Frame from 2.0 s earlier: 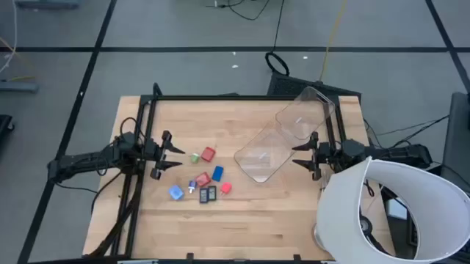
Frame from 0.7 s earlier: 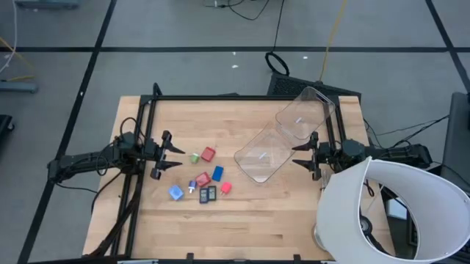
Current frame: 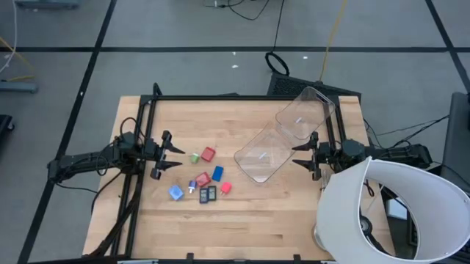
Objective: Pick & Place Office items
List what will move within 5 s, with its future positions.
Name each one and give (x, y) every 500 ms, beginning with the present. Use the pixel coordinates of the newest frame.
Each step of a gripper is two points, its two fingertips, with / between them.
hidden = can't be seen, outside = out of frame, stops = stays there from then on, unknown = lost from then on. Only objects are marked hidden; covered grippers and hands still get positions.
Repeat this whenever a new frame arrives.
robot's left gripper: (186, 154)/(183, 164) (186, 154)/(183, 164) (186, 154)/(183, 164) (186, 149)/(184, 159) (175, 117)/(180, 125) (183, 113)/(188, 121) (187, 131)/(192, 138) (170, 177)/(177, 180) (171, 182)/(175, 189) (173, 196)/(172, 205) (183, 190)/(182, 200)

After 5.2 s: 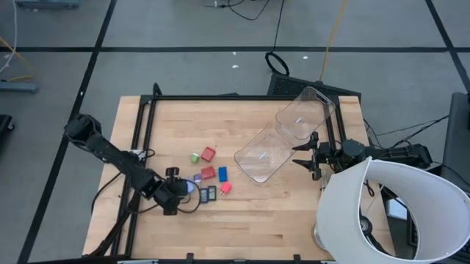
light blue cube: (187, 188) (188, 187) (188, 185) (190, 183) (192, 182) (193, 182) (194, 184) stops
robot's left gripper: (184, 188)/(184, 197) (187, 183)/(186, 195) (194, 185)/(186, 198) (192, 175)/(186, 188) (191, 175)/(188, 189) (190, 175)/(192, 189) (196, 178)/(195, 193) (193, 180)/(192, 193) (195, 181)/(194, 193) stops

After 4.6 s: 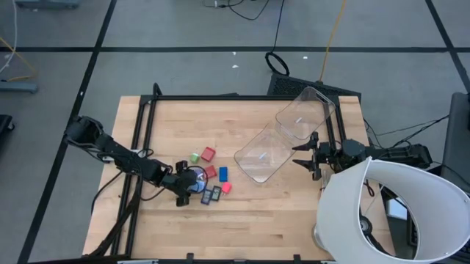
light blue cube: (196, 186) (196, 184) (206, 163) (219, 141) (227, 131) (233, 132) (241, 134) (249, 136) stops
robot's left gripper: (196, 180)/(196, 192) (196, 181)/(196, 191) (205, 157)/(208, 168) (219, 132)/(224, 143) (223, 123)/(227, 133) (227, 125)/(230, 135) (243, 130)/(246, 139) (245, 131)/(248, 140) (248, 132)/(250, 141) stops
robot's right gripper: (292, 161)/(292, 151) (292, 161)/(292, 151) (292, 161)/(292, 151) (292, 161)/(292, 151) (296, 154)/(295, 145) (286, 148)/(287, 137) (260, 139)/(263, 126) (257, 141)/(259, 130) (254, 142)/(257, 131) (254, 142)/(256, 133) (254, 141)/(255, 136)

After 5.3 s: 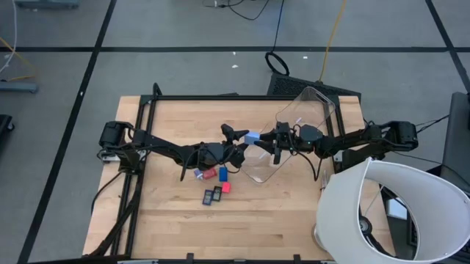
light blue cube: (252, 138) (255, 139) (266, 130) (292, 115) (305, 113) (308, 117) (308, 117) hidden hidden hidden hidden
robot's left gripper: (249, 132)/(251, 141) (246, 138)/(250, 150) (237, 144)/(235, 160) (225, 128)/(226, 141) (224, 125)/(225, 138) (224, 125)/(225, 138) (224, 125)/(225, 138) (224, 125)/(225, 138) (224, 125)/(225, 138) (222, 131)/(224, 142) (198, 151)/(205, 160)
robot's right gripper: (254, 142)/(255, 138) (258, 141)/(259, 137) (269, 132)/(271, 128) (293, 118)/(297, 115) (304, 115)/(309, 113) (308, 117)/(313, 115) (307, 117)/(313, 115) (305, 115)/(314, 112) (293, 115)/(302, 110) (275, 125)/(282, 117) (272, 124)/(277, 116)

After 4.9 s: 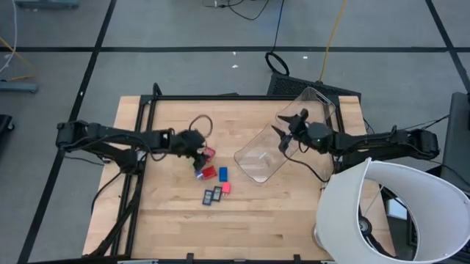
robot's left gripper: (204, 148)/(209, 157) (190, 150)/(199, 157) (188, 156)/(197, 162) (187, 156)/(197, 162) (187, 156)/(198, 161) (190, 156)/(196, 159) (192, 151)/(196, 155) (207, 130)/(211, 135) (240, 136)/(242, 142) (246, 139)/(248, 146) (246, 139)/(248, 146)
robot's right gripper: (272, 125)/(278, 116) (271, 122)/(275, 112) (272, 124)/(276, 113) (272, 124)/(276, 113) (272, 125)/(275, 114) (271, 125)/(275, 114) (271, 125)/(275, 114) (270, 126)/(274, 115) (268, 131)/(271, 120) (258, 139)/(260, 125) (246, 151)/(245, 137)

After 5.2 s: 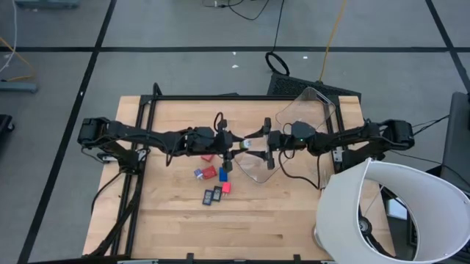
green and white plug: (245, 144) (245, 145) (245, 145) (249, 142) (261, 131) hidden hidden hidden hidden hidden hidden
robot's left gripper: (247, 141)/(248, 148) (246, 141)/(248, 149) (246, 140)/(248, 150) (238, 135)/(240, 147) (228, 134)/(230, 146) stops
robot's right gripper: (246, 150)/(245, 137) (246, 148)/(245, 139) (246, 148)/(245, 141) (248, 146)/(247, 139) (259, 134)/(261, 128) (281, 116)/(285, 111) (297, 110)/(302, 106) (304, 109)/(310, 107) (307, 109)/(313, 106) (306, 108)/(313, 105) (300, 105)/(308, 102)

